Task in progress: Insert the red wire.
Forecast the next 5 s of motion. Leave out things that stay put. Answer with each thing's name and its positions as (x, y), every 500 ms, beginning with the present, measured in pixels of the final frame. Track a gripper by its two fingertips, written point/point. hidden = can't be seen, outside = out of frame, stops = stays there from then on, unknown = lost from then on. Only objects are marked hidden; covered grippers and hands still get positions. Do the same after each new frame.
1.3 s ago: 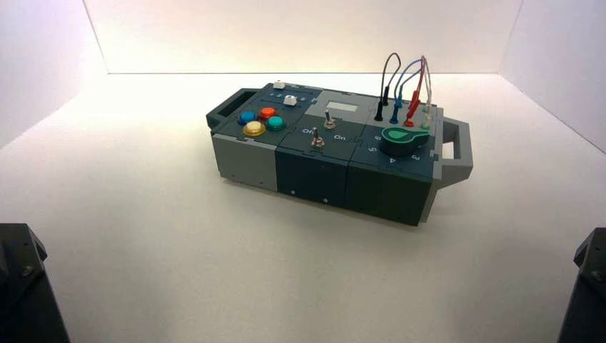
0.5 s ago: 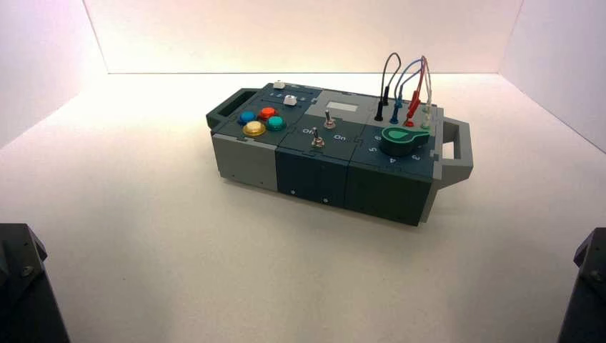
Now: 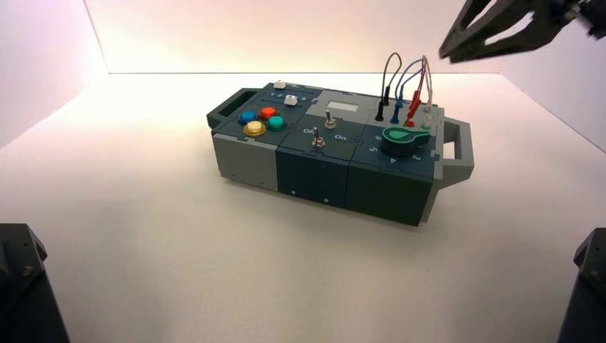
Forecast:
robot's right gripper: (456, 33)/(481, 49) (418, 80)/(462, 101) (402, 100)/(446, 115) (407, 100)/(449, 114) (405, 100)/(447, 113) (399, 100)/(440, 112) (397, 99)/(438, 110) (396, 94)/(437, 104) (396, 91)/(436, 101) (400, 102)/(431, 110) (411, 105)/(421, 107)

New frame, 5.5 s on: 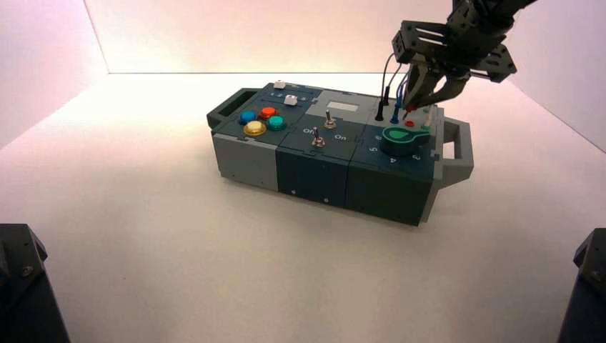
red wire with plugs: (414, 90) (418, 87) (419, 88) (419, 90) (418, 92) (418, 94) (415, 94) (413, 95) (411, 96) (402, 105) (396, 108)
control box with buttons and handles: (339, 151) (339, 151) (339, 151) (339, 151) (339, 151) (339, 151) (339, 151) (337, 151) (334, 152) (322, 158) (317, 161)
robot's right gripper: (408, 99)/(419, 101) (416, 94)/(427, 95) (415, 93)/(426, 94) (414, 98)/(425, 99) (414, 102)/(425, 103) (413, 105)/(424, 106) (410, 107)/(420, 108) (403, 110)/(413, 111) (402, 113)/(412, 114) (392, 126)/(403, 126) (385, 133)/(396, 133)

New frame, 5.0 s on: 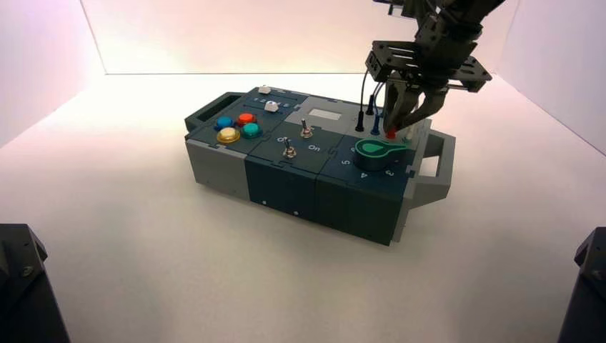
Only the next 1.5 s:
red wire with plugs: (397, 108) (391, 108) (386, 107) (381, 109)
control box with buttons and handles: (317, 161) (312, 161) (308, 160) (302, 162)
robot's right gripper: (386, 132)/(397, 133) (372, 135)/(382, 135) (371, 137)/(382, 137) (361, 133)/(379, 131)

